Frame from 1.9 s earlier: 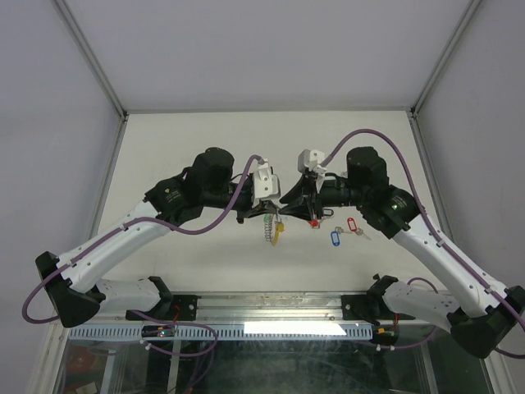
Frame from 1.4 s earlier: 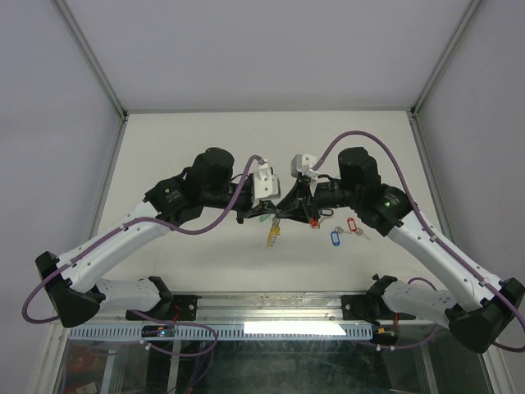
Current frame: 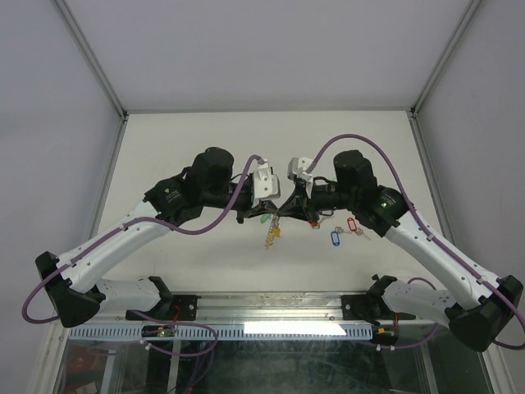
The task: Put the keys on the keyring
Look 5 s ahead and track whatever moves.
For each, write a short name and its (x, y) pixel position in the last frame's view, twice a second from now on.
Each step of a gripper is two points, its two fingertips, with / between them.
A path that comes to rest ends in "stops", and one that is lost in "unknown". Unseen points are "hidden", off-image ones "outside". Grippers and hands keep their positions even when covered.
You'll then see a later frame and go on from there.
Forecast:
large metal keyring with yellow sleeve: (272, 231) (278, 232) (280, 231) (279, 227) (278, 225) (279, 224) (283, 222) (284, 219) (284, 217) (288, 217) (287, 222)
key with yellow tag: (276, 230) (281, 231) (283, 230) (282, 226) (281, 223) (282, 222) (285, 220) (288, 218) (287, 215) (289, 215) (290, 218)
key with green tag: (267, 217) (273, 217) (278, 214) (278, 208) (279, 204) (279, 202) (279, 200) (279, 198) (279, 197) (285, 199) (285, 205)
robot's left gripper: (277, 210)/(277, 212) (278, 207)/(278, 211) (277, 200)/(278, 215) (271, 199)/(276, 219) (276, 201)/(277, 204) (276, 202)/(276, 203) (274, 201)/(274, 202) (274, 199)/(275, 201) (273, 201)/(275, 206) (269, 194)/(272, 205) (278, 194)/(280, 206)
robot's right gripper: (277, 212)/(277, 212) (282, 212)/(282, 212) (285, 213)/(285, 213) (285, 206)/(285, 206) (284, 205)/(284, 205) (285, 204)/(285, 204) (288, 202)/(288, 202) (287, 196)/(287, 196) (287, 189)/(287, 189) (291, 191)/(291, 191) (289, 201)/(289, 201)

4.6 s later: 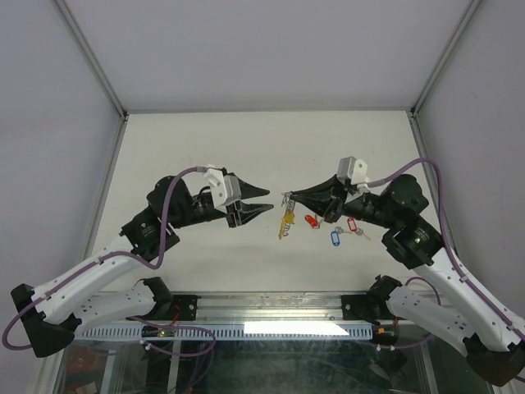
large metal keyring with yellow sleeve: (286, 218) (287, 223) (287, 227) (284, 227) (279, 226) (274, 225) (271, 224) (272, 224) (275, 225) stops
key with yellow tag: (290, 216) (291, 219) (292, 222) (288, 223) (283, 222) (279, 222) (275, 223) (275, 224) (279, 224) stops
key with green tag: (285, 200) (285, 207) (284, 213) (280, 215) (275, 214) (271, 213) (271, 213) (273, 213) (276, 213) stops
robot's left gripper: (270, 193)/(274, 204) (280, 196)/(282, 207) (286, 203)/(287, 208) (286, 205)/(286, 207) (278, 204)/(278, 205) (275, 207)/(275, 209) (274, 207)/(275, 208) (275, 207)/(275, 208) (276, 199)/(277, 210) (276, 206)/(276, 218) (276, 202)/(276, 218)
robot's right gripper: (291, 193)/(291, 193) (288, 202)/(288, 202) (288, 204)/(288, 204) (288, 207)/(288, 205) (287, 212)/(289, 200) (280, 211)/(282, 200) (276, 210)/(277, 201) (276, 207)/(276, 205) (278, 207)/(278, 207) (281, 207)/(281, 207) (283, 208)/(283, 208)

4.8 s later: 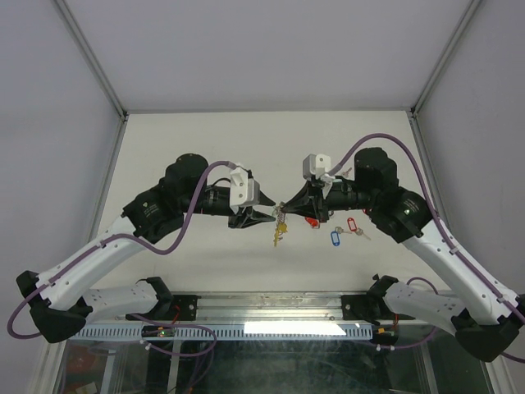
large metal keyring with yellow sleeve: (279, 227) (279, 225) (277, 224) (276, 223) (275, 217) (273, 210) (280, 211) (283, 221) (288, 212) (279, 220) (281, 224)
key with yellow tag: (282, 226) (283, 225) (281, 224) (278, 222) (278, 218) (278, 214) (283, 209) (285, 218) (289, 217) (284, 219) (285, 221)
key with green tag: (277, 212) (277, 210) (277, 207) (276, 204) (277, 201) (278, 198) (283, 196) (281, 205) (287, 200) (283, 207) (283, 210)
robot's left gripper: (276, 206)/(276, 219) (277, 202)/(279, 216) (280, 208)/(281, 210) (279, 206)/(279, 207) (280, 203)/(280, 204) (276, 193)/(279, 203) (264, 177)/(269, 191) (279, 185)/(281, 197) (285, 194)/(286, 202) (285, 198)/(285, 200) (286, 200)/(286, 202)
robot's right gripper: (282, 208)/(282, 208) (282, 207)/(282, 207) (283, 206)/(283, 206) (285, 201)/(285, 201) (283, 195)/(283, 195) (283, 189)/(283, 189) (287, 189)/(287, 188) (285, 197)/(285, 197) (286, 196)/(286, 196) (286, 198)/(286, 198) (288, 207)/(289, 199)

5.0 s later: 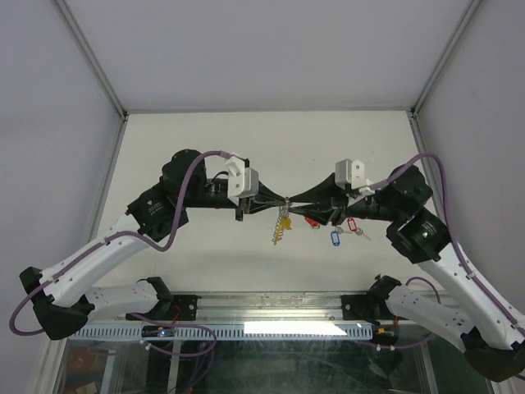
large metal keyring with yellow sleeve: (281, 224) (277, 227) (272, 219) (279, 223) (283, 222) (280, 213) (279, 213) (278, 209) (277, 211) (275, 200) (264, 180)
key with yellow tag: (285, 221) (281, 224) (275, 223) (285, 229) (286, 222) (284, 213) (280, 212) (277, 211) (276, 212) (277, 201) (272, 172)
key with green tag: (283, 210) (281, 214) (279, 214) (286, 217) (287, 213) (286, 204) (283, 206) (282, 203) (281, 202) (283, 190) (278, 169)
robot's left gripper: (286, 201)/(286, 202) (284, 205)/(284, 207) (284, 205)/(284, 207) (277, 194)/(277, 207) (280, 197)/(280, 211) (267, 173)/(276, 196) (248, 163)/(267, 186) (263, 199)/(269, 223) (267, 203)/(270, 214) (268, 206)/(268, 207) (255, 178)/(256, 179)
robot's right gripper: (288, 207)/(289, 199) (283, 210)/(283, 203) (284, 206)/(284, 206) (290, 209)/(290, 209) (289, 205)/(289, 205) (291, 191)/(291, 191) (287, 202)/(287, 202) (286, 193)/(286, 193) (284, 193)/(284, 193) (287, 185)/(287, 184) (305, 178)/(319, 171)

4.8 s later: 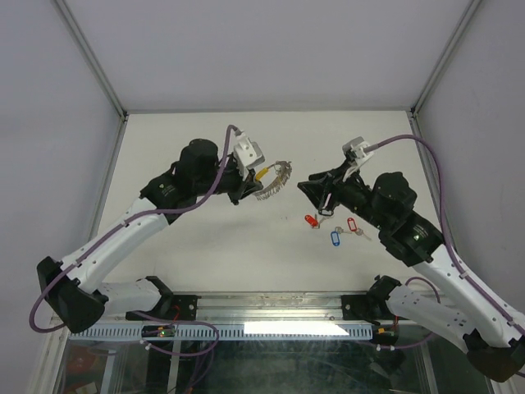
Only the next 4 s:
large metal keyring with yellow sleeve: (272, 181) (249, 178) (244, 184) (252, 190) (260, 185) (263, 169) (239, 160) (202, 166) (199, 169)
key with yellow tag: (278, 173) (260, 171) (256, 177) (263, 184) (273, 178) (274, 161) (246, 153) (202, 154) (195, 153)
key with green tag: (285, 168) (263, 170) (260, 177) (270, 183) (279, 177) (280, 163) (251, 153) (208, 152) (203, 150)
robot's left gripper: (262, 185)/(262, 186) (265, 200)/(266, 201) (239, 191)/(240, 192) (240, 196)/(241, 197) (253, 196)/(254, 197) (266, 167)/(267, 167) (232, 169)/(233, 169) (187, 175)/(195, 173) (167, 154)/(189, 152)
robot's right gripper: (299, 182)/(309, 175) (311, 181)/(327, 175) (313, 182)/(330, 177) (310, 184)/(326, 179) (300, 196)/(326, 184) (303, 198)/(331, 190) (302, 201)/(329, 194) (300, 201)/(327, 195) (297, 197)/(325, 191)

